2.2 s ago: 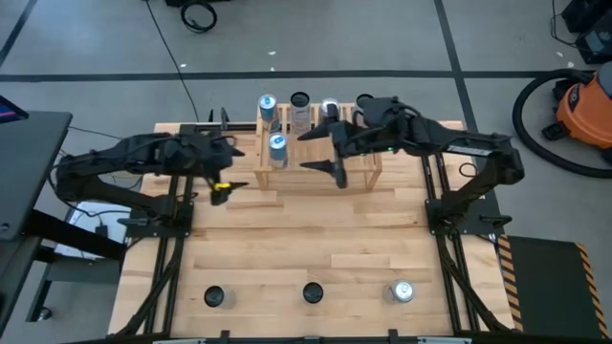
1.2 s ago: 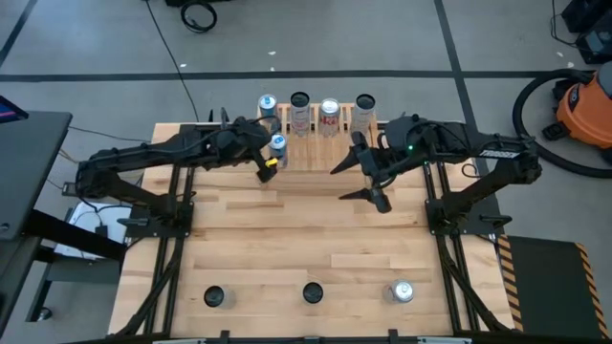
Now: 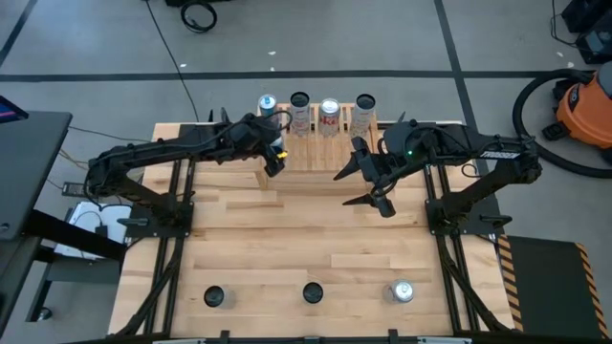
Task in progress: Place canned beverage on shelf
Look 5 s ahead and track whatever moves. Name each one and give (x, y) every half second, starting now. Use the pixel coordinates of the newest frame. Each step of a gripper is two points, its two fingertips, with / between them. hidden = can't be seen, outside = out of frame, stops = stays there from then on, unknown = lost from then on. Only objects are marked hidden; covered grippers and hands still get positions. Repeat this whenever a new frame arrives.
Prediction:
blue and silver can: (277, 149) (276, 149) (272, 145) (264, 147) (244, 161) (204, 201) stops
robot's left gripper: (274, 133)/(286, 152) (275, 137)/(284, 156) (272, 138)/(280, 153) (263, 137)/(271, 152) (266, 135)/(274, 150) (260, 144)/(267, 160) (243, 154)/(253, 168) (243, 153)/(254, 166) (237, 152)/(249, 167) (224, 160)/(235, 175) (221, 168)/(231, 183)
robot's right gripper: (343, 206)/(334, 182) (343, 206)/(334, 182) (343, 206)/(335, 182) (343, 206)/(334, 182) (343, 206)/(334, 182) (343, 206)/(335, 182) (343, 206)/(335, 182) (343, 205)/(335, 181) (345, 199)/(341, 176) (339, 192)/(343, 172) (337, 205)/(340, 183)

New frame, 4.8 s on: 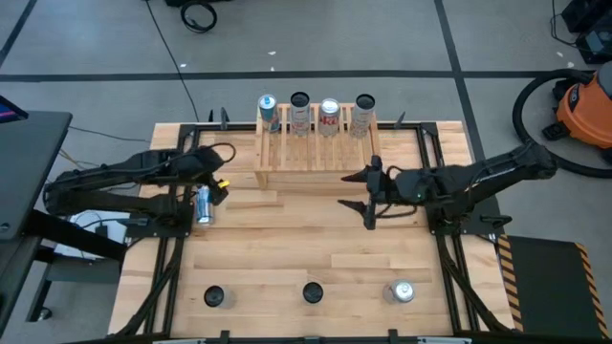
robot's left gripper: (219, 168)/(230, 183) (222, 167)/(232, 182) (222, 166)/(233, 180) (222, 167)/(233, 180) (208, 169)/(223, 179) (207, 168)/(223, 175) (203, 166)/(220, 172) (203, 173)/(221, 174) (201, 182)/(220, 180) (194, 193)/(214, 191) (196, 194)/(216, 192)
robot's right gripper: (338, 201)/(342, 180) (337, 208)/(341, 187) (338, 212)/(341, 192) stops

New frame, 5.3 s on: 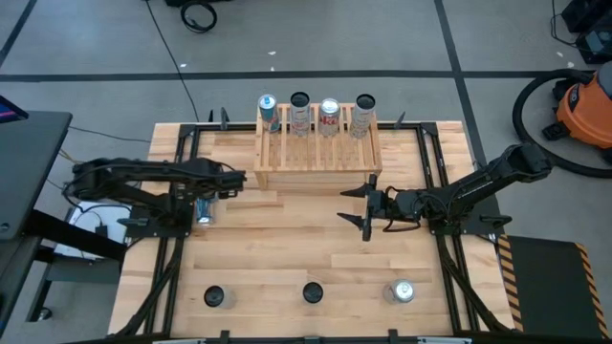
blue and silver can: (204, 204) (204, 204) (204, 204) (204, 204) (204, 204) (204, 204) (205, 202) (208, 200) (217, 193) (228, 180) (235, 164)
robot's left gripper: (197, 195)/(217, 194) (195, 199)/(214, 198) (196, 200)/(215, 200) (197, 199)/(212, 199) (198, 197)/(212, 198) (199, 196)/(214, 198) (200, 196)/(214, 199) (208, 192)/(221, 197) (215, 185)/(226, 191) (233, 168)/(242, 176) (235, 156)/(243, 166)

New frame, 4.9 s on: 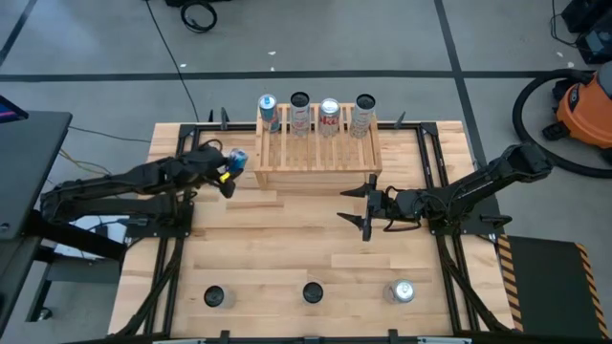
blue and silver can: (233, 166) (240, 155) (253, 147) (268, 148) stops
robot's left gripper: (234, 160)/(242, 169) (240, 144)/(248, 156) (254, 135)/(262, 148) (268, 138)/(276, 151) (264, 135)/(272, 147) (269, 136)/(276, 148) (269, 134)/(277, 148) (269, 134)/(277, 148) (269, 134)/(277, 148) (268, 133)/(277, 149) (263, 128)/(274, 147)

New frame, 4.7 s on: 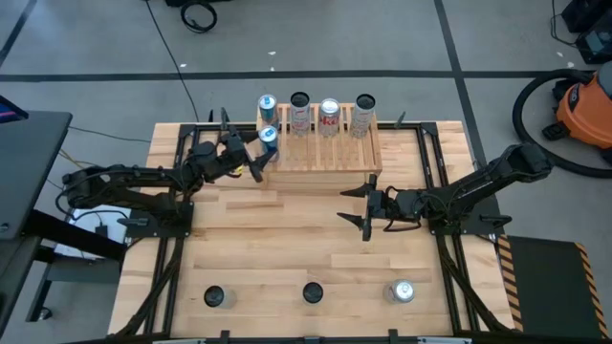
robot's left gripper: (267, 132)/(277, 149) (263, 126)/(274, 145) (253, 117)/(264, 137) (250, 145)/(253, 172) (252, 186)/(245, 215) (255, 224)/(242, 252) (263, 234)/(248, 261) (265, 227)/(253, 254) (266, 222)/(256, 250) stops
robot's right gripper: (336, 213)/(340, 193) (336, 213)/(340, 193) (336, 213)/(340, 193) (336, 209)/(340, 189) (336, 205)/(340, 184) (343, 196)/(344, 177) (356, 232)/(343, 209) (381, 262)/(362, 237) (371, 266)/(349, 234) (370, 282)/(351, 249) (334, 311)/(326, 276)

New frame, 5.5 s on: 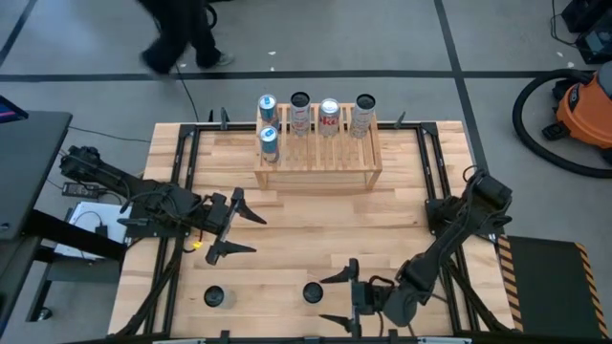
silver can with black top: (313, 292) (313, 292) (313, 292) (313, 292) (312, 293) (303, 282) (299, 212) (304, 175) (303, 153) (300, 148) (299, 146)
robot's right gripper: (319, 315)/(320, 282) (313, 310)/(318, 280) (312, 309)/(318, 280) (304, 306)/(310, 278) (305, 305)/(308, 285) (297, 296)/(297, 276) (294, 225)/(294, 206) (298, 181)/(297, 165) (298, 158)/(297, 140) (295, 152)/(294, 137) (295, 151)/(294, 133)

